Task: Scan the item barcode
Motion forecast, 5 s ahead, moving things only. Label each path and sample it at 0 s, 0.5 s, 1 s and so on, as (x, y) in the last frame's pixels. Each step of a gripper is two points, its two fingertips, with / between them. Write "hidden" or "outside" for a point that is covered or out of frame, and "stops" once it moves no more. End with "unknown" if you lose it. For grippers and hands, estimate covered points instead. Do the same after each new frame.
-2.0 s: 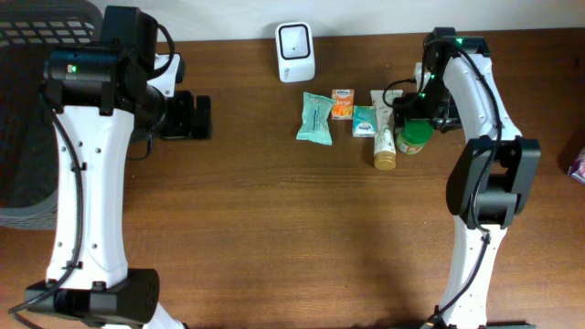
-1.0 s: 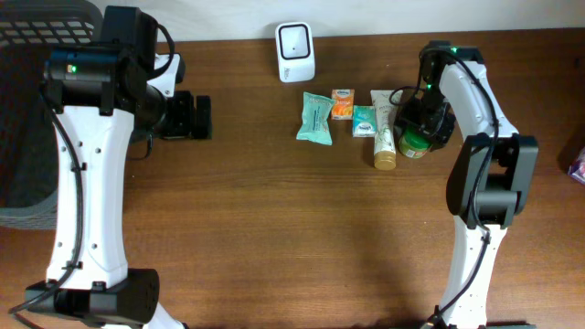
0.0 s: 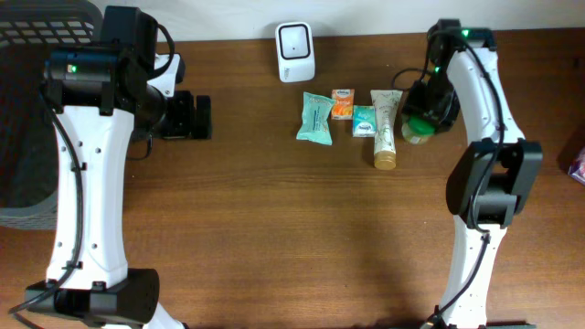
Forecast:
green-lidded jar: (419, 127) (417, 134) (417, 138) hidden hidden hidden (298, 16) (316, 18) (518, 84) (573, 129) (565, 139)
right gripper: (405, 114)/(437, 132) (402, 121)/(438, 137) (394, 111)/(428, 127) (382, 77)/(401, 95) (369, 43)/(374, 62) (337, 24)/(337, 45) (292, 16)/(294, 38) (311, 20)/(313, 42) (508, 75)/(534, 97) (560, 114)/(583, 137) (558, 121)/(580, 144)

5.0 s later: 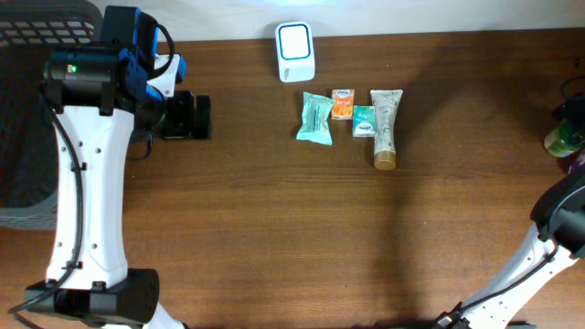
white tube with gold cap: (386, 128) (386, 128) (386, 128) (386, 128) (388, 127) (335, 72) (297, 39) (308, 38) (338, 46) (475, 97) (529, 132)
right gripper: (558, 121)/(580, 144) (495, 90)/(529, 113) (367, 97)/(416, 102) (372, 121)/(409, 124) (378, 131)/(399, 133) (328, 84)/(347, 85) (292, 61)/(310, 61) (302, 58)/(320, 58) (329, 61)/(349, 63) (462, 94)/(482, 102) (523, 111)/(543, 120)

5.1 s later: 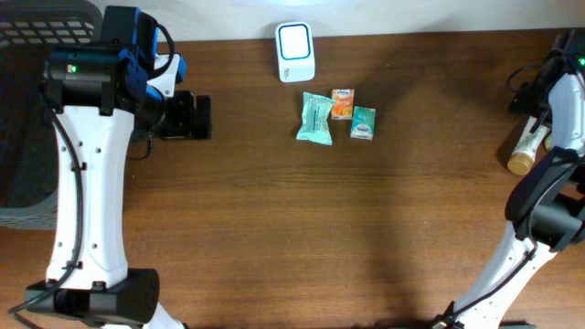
small teal tissue pack: (363, 123) (363, 123) (365, 128) (367, 136) (370, 144) (351, 129) (317, 100) (290, 76) (290, 76) (290, 76) hidden
right gripper: (530, 113)/(550, 122) (422, 97)/(457, 108) (368, 103)/(398, 110) (369, 119)/(390, 126) (371, 135)/(382, 142) (351, 124)/(358, 130) (317, 95)/(323, 101) (291, 71)/(294, 78) (291, 71)/(294, 78) (291, 71)/(294, 78) (291, 59)/(297, 61)

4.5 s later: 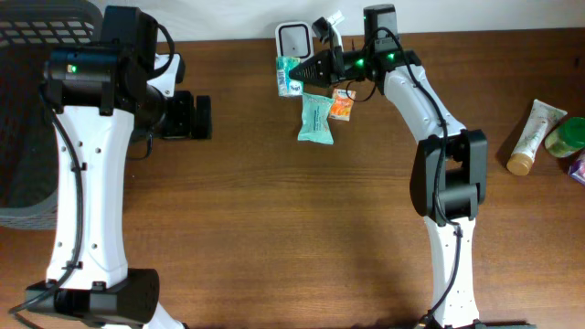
small teal tissue pack: (290, 76) hidden hidden hidden hidden (552, 164) (552, 179) stops
mint green wipes pouch: (315, 119) (322, 119) (329, 119) (330, 119) (330, 119) (330, 119) (330, 119) (327, 119) (319, 118) (312, 114) (312, 113)
right gripper: (291, 71)/(294, 78) (291, 59)/(297, 61) (291, 46)/(299, 44) (304, 42)/(315, 40) (436, 96)/(449, 100) (544, 135)/(562, 146) (459, 99)/(492, 111) (357, 95)/(393, 102) (325, 114)/(353, 116) (340, 101)/(360, 106) (342, 99)/(350, 108)

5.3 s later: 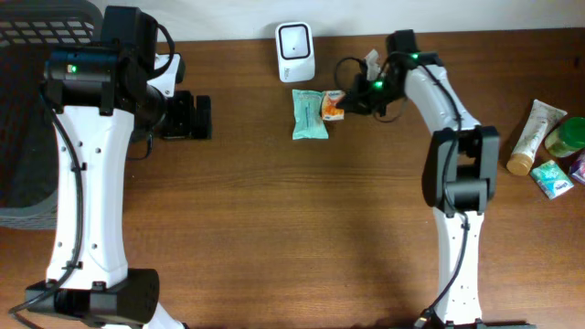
small orange tissue pack: (333, 105) (338, 91) (363, 119) (373, 131) (352, 109) (336, 95) (326, 89) (317, 83) (327, 84) hidden hidden
right gripper: (337, 102)/(341, 109) (344, 91)/(347, 98) (367, 115)/(383, 126) (373, 124)/(388, 134) (353, 105)/(359, 112) (338, 92)/(341, 99) (328, 86)/(331, 93) (318, 80)/(321, 87) (324, 83)/(334, 87) (321, 72)/(339, 74) (298, 49)/(313, 49)

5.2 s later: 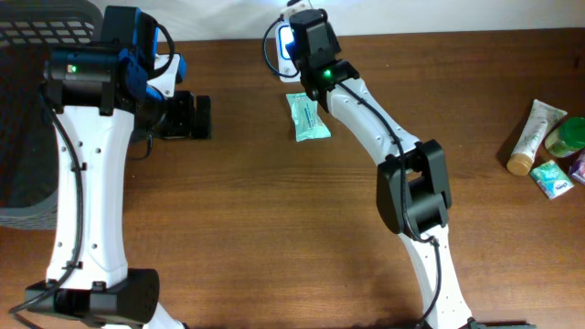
small orange tissue pack: hidden (494, 97) (555, 132) (548, 145) (544, 146) stops
mint green wipes pouch: (307, 117) (307, 117) (307, 117) (307, 117) (307, 117) (307, 117) (310, 124) (334, 130) (354, 134) (342, 133) (329, 131)
right gripper: (294, 46)/(309, 46) (481, 91)/(503, 95) (545, 123)/(564, 130) (530, 111)/(557, 125) (428, 106)/(452, 119) (310, 106)/(327, 115) (312, 118)/(325, 125) (327, 129)/(338, 130) (340, 135)/(351, 131) (328, 136)/(339, 132) (316, 137)/(327, 133)

